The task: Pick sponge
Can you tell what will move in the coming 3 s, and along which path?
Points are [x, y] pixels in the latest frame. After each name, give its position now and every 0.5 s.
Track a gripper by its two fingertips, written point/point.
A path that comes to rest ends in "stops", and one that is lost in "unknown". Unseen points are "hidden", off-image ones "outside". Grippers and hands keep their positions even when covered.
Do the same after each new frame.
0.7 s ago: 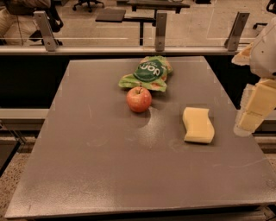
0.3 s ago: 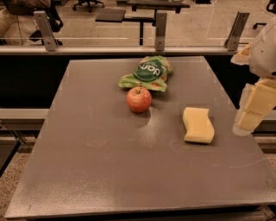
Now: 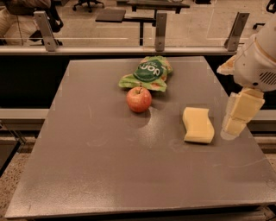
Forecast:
robot gripper: [228, 136]/[219, 71] [217, 144]/[207, 84] [211, 152]/[201, 95] [210, 154]/[200, 98] [207, 150]/[198, 106] [203, 144]/[196, 113] [202, 139]/[194, 111]

